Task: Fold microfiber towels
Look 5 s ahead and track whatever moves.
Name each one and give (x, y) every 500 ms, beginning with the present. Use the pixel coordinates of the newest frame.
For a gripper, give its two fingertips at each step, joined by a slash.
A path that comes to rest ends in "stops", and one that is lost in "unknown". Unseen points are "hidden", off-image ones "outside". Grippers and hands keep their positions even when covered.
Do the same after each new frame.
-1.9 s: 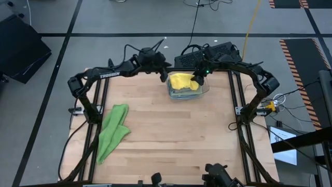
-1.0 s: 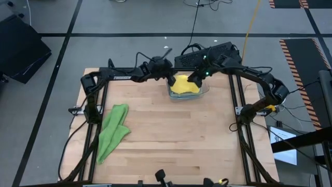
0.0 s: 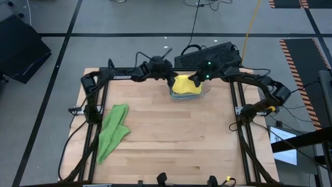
green microfiber towel: (112, 131) (112, 131) (112, 131) (112, 131) (112, 131) (112, 131) (116, 130) (130, 124) (148, 120) (164, 114) (170, 110)
robot's left gripper: (178, 76)/(178, 76) (158, 80)/(159, 80) (134, 106)/(137, 108) (124, 118)/(131, 121) (123, 112)/(129, 115) (118, 112)/(122, 115) (126, 114)/(126, 114) (141, 109)/(141, 109) (154, 105)/(154, 105) (165, 101)/(165, 101) (169, 99)/(169, 99)
robot's right gripper: (188, 78)/(188, 78) (197, 84)/(197, 84) (198, 101)/(198, 101) (194, 102)/(194, 102) (191, 101)/(191, 101) (190, 105)/(190, 105) (186, 107)/(186, 107) (185, 114)/(185, 114) (187, 117)/(187, 117) (188, 119)/(188, 119) (183, 112)/(183, 107)

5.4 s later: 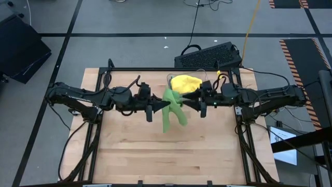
green microfiber towel: (173, 108) (171, 116) (169, 117) (170, 117) (169, 112) (169, 110) (169, 111) (170, 114) (173, 120) (174, 121) (178, 113)
robot's left gripper: (171, 102)/(171, 102) (171, 109)/(171, 110) (170, 112)/(170, 112) (170, 110)/(170, 110) (169, 105)/(169, 105) (169, 100)/(170, 100) (170, 101)/(170, 101) (168, 102)/(169, 103) (157, 113)/(159, 119) (157, 115)/(159, 121) (165, 110)/(167, 116)
robot's right gripper: (182, 102)/(183, 97) (178, 110)/(179, 104) (171, 117)/(171, 116) (174, 121)/(174, 121) (184, 115)/(184, 115) (185, 106)/(185, 106) (177, 111)/(179, 105) (179, 113)/(179, 113) (177, 117)/(177, 117) (177, 108)/(177, 108) (183, 99)/(183, 99)

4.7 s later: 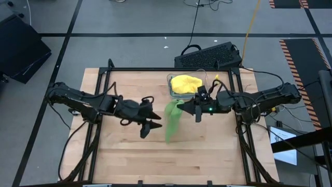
green microfiber towel: (173, 118) (181, 110) (196, 102) (196, 104) (196, 107) (196, 108) (197, 108) (197, 109) (196, 109) (195, 107) (192, 102)
robot's left gripper: (161, 118)/(162, 125) (169, 102)/(172, 108) (194, 87)/(200, 92) (197, 88)/(203, 93) (197, 89)/(203, 94) (197, 90)/(203, 95) (195, 95)/(201, 100) (193, 108)/(198, 113) (193, 116)/(198, 123) (193, 92)/(199, 100) (194, 81)/(198, 89)
robot's right gripper: (177, 106)/(177, 106) (187, 90)/(187, 90) (196, 87)/(196, 87) (198, 91)/(198, 91) (200, 92)/(200, 91) (200, 92)/(200, 91) (201, 91)/(201, 91) (201, 91)/(201, 91) (201, 91)/(201, 91) (197, 89)/(197, 89) (189, 79)/(189, 79)

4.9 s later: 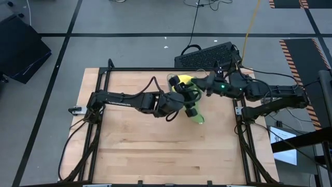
green microfiber towel: (193, 102) (187, 100) (182, 101) (184, 103) (187, 102) (187, 101) (187, 102) (186, 105) (183, 107) (179, 107) (178, 107)
robot's left gripper: (195, 84)/(199, 92) (187, 77)/(192, 85) (185, 75)/(189, 83) (188, 84)/(189, 86) (189, 88)/(191, 93) (187, 82)/(189, 87) (190, 85)/(191, 87) (186, 87)/(186, 87) (181, 88)/(181, 88) (178, 84)/(178, 84) (178, 82)/(178, 83)
robot's right gripper: (191, 80)/(191, 80) (188, 78)/(188, 78) (187, 82)/(187, 82) (187, 83)/(187, 83) (187, 80)/(187, 80) (187, 80)/(187, 80) (187, 80)/(187, 80) (188, 84)/(188, 85) (198, 106)/(199, 99) (187, 126)/(188, 118) (176, 120)/(179, 114)

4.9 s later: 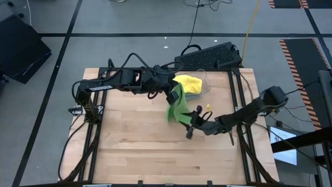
green microfiber towel: (178, 107) (177, 106) (176, 104) (173, 112) (172, 135) (172, 135) (175, 143) (171, 134) (169, 129) stops
robot's left gripper: (178, 83)/(178, 83) (177, 83)/(178, 83) (176, 83)/(176, 84) (158, 93)/(158, 93) (158, 139)/(158, 139) (155, 109)/(155, 110) (161, 160)/(161, 160) (147, 110)/(147, 110) (151, 117)/(151, 117) (146, 115)/(146, 115) (150, 112)/(150, 112)
robot's right gripper: (179, 121)/(182, 114) (172, 116)/(175, 111) (174, 111)/(174, 111) (185, 110)/(185, 110) (198, 124)/(198, 124) (196, 115)/(196, 115) (203, 128)/(203, 128) (195, 113)/(195, 113) (191, 112)/(191, 112) (194, 110)/(194, 110) (194, 106)/(194, 106)

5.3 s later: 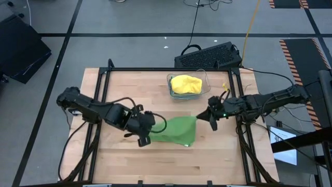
green microfiber towel: (173, 131) (173, 125) (172, 118) (172, 120) (171, 124) (171, 126) stops
robot's left gripper: (152, 127)/(152, 127) (149, 116)/(149, 116) (152, 96)/(152, 96) (152, 89)/(152, 90) (151, 105)/(151, 105) (151, 119)/(151, 119) (150, 126)/(150, 126) (151, 128)/(151, 129) (151, 131)/(152, 133) (152, 131)/(154, 135) (154, 125)/(156, 127)
robot's right gripper: (196, 117)/(196, 117) (196, 109)/(196, 109) (196, 100)/(196, 100) (196, 101)/(196, 101) (192, 113)/(192, 113) (194, 120)/(194, 120) (193, 131)/(193, 131) (192, 136)/(192, 136) (192, 137)/(193, 136) (195, 137)/(196, 135) (194, 127)/(195, 126)

